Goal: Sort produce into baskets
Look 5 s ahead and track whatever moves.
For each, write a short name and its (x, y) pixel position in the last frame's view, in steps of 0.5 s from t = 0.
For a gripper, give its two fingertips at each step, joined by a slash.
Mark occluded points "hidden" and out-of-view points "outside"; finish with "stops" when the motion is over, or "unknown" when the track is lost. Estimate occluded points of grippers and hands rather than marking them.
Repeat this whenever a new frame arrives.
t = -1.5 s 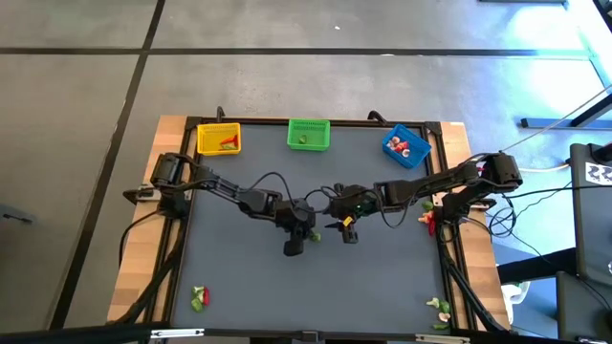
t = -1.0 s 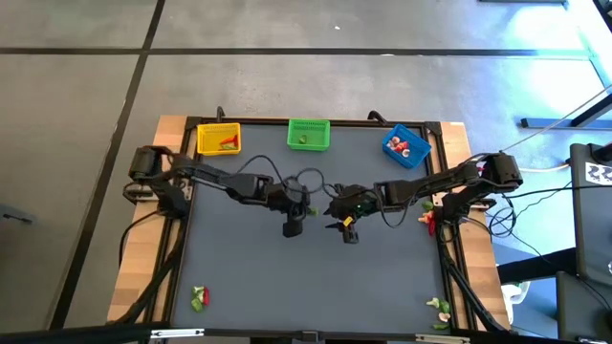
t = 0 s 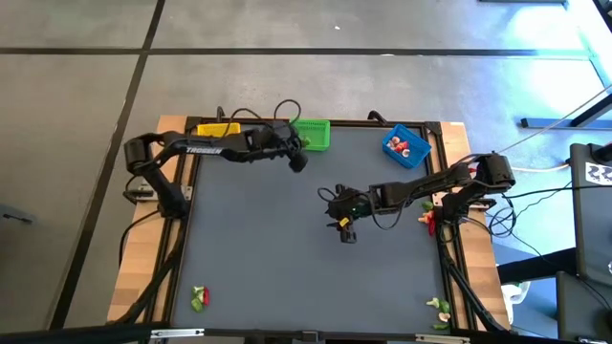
robot's left gripper: (302, 144)/(302, 144) (296, 134)/(296, 134) (295, 133)/(299, 136) (289, 146)/(294, 153) (272, 190)/(275, 198) (255, 234)/(259, 242) (238, 264)/(243, 272) (221, 298)/(229, 303) (203, 296)/(212, 300) stops

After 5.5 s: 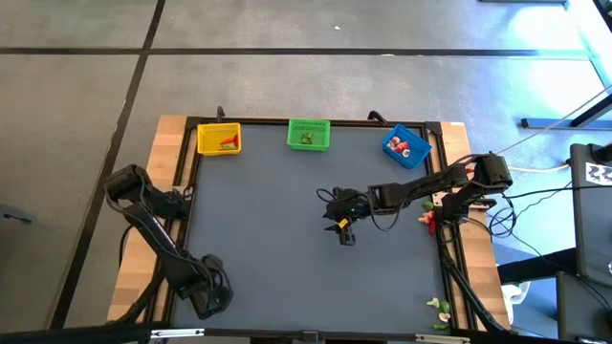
red chili pepper: hidden hidden hidden (241, 189) hidden hidden hidden hidden hidden hidden (228, 140)
robot's left gripper: (204, 291)/(208, 294) (213, 284)/(213, 285) (229, 253)/(229, 253) (240, 207)/(240, 207) (238, 171)/(238, 171) (227, 145)/(227, 145) (224, 136)/(224, 137) (222, 141)/(223, 141) (220, 139)/(228, 143) (231, 143)/(238, 149) (247, 175)/(252, 182)

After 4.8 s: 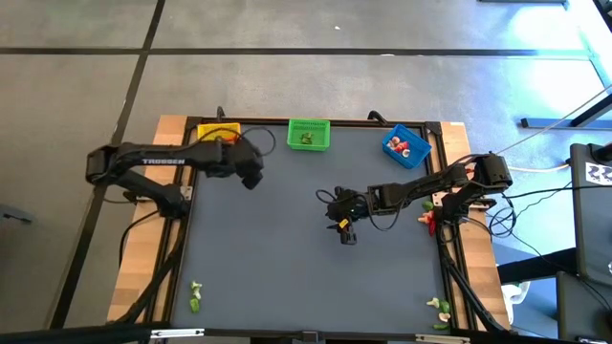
robot's left gripper: (240, 156)/(246, 163) (248, 200)/(253, 207) (240, 232)/(246, 239) (224, 260)/(230, 266) (204, 276)/(212, 282) (189, 276)/(197, 282) (187, 281)/(195, 287) (187, 281)/(191, 286) (194, 280)/(195, 281) (204, 268)/(204, 268) (240, 245)/(240, 245)

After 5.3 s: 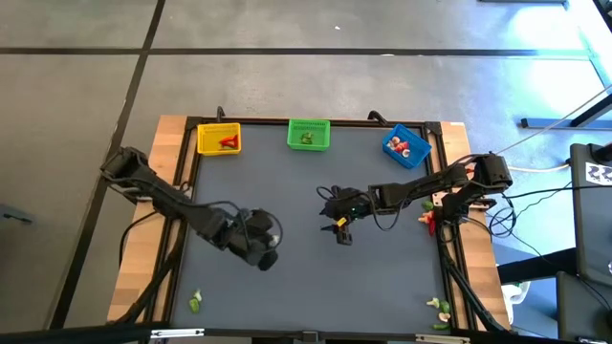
pale toy mushroom: hidden (304, 218) (309, 217) (311, 216) (312, 215) (332, 197) hidden hidden hidden hidden hidden
robot's left gripper: (272, 238)/(272, 238) (297, 219)/(297, 219) (305, 215)/(306, 216) (307, 215)/(308, 216) (307, 214)/(309, 217) (302, 212)/(306, 219) stops
robot's right gripper: (321, 229)/(320, 215) (319, 229)/(317, 214) (310, 226)/(308, 211) (307, 221)/(306, 212) (308, 219)/(307, 215) (328, 199)/(329, 195) (362, 167)/(363, 163) (384, 140)/(387, 137) (396, 138)/(399, 135) (398, 144)/(402, 141) (398, 146)/(406, 138)

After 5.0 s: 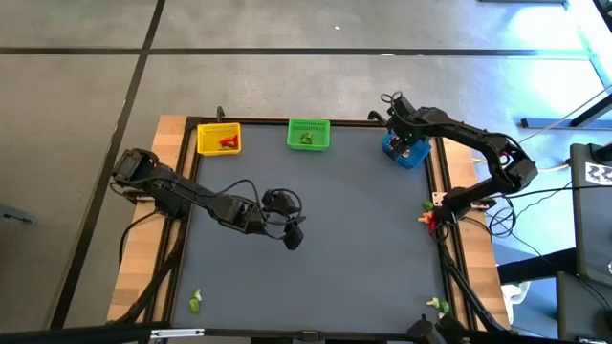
robot's left gripper: (301, 210)/(305, 217) (301, 210)/(305, 217) (300, 226)/(304, 234) (293, 251)/(295, 260) (291, 255)/(294, 269) (240, 270)/(249, 282) (210, 282)/(221, 293) (197, 285)/(207, 297) (192, 286)/(200, 297) (195, 292)/(197, 294) (204, 289)/(205, 290)
robot's right gripper: (398, 146)/(406, 138) (386, 162)/(392, 152) (365, 191)/(367, 179) (364, 212)/(364, 199) (364, 214)/(364, 201) (362, 214)/(362, 201) stops

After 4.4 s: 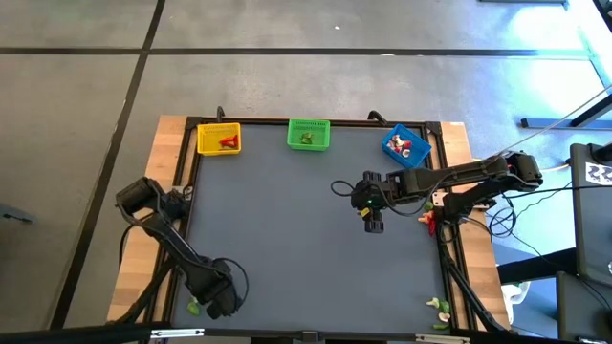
green and white toy mushroom: (196, 298) hidden hidden (299, 225) (310, 213) (312, 206) (311, 202) (311, 201) (311, 201) (331, 192) hidden
robot's left gripper: (195, 291)/(198, 295) (199, 292)/(200, 293) (238, 262)/(239, 263) (291, 227)/(292, 229) (310, 208)/(311, 210) (312, 204)/(312, 206) (310, 199)/(311, 201) (311, 198)/(312, 200) (310, 198)/(311, 200) (307, 196)/(312, 206) (303, 197)/(308, 207)
robot's right gripper: (358, 214)/(358, 201) (359, 214)/(359, 201) (357, 214)/(357, 201) (332, 210)/(332, 196) (323, 211)/(323, 197) (314, 213)/(314, 200) (313, 216)/(313, 203) (308, 212)/(308, 206) (309, 209)/(308, 207) (323, 203)/(323, 201) (371, 164)/(372, 163)

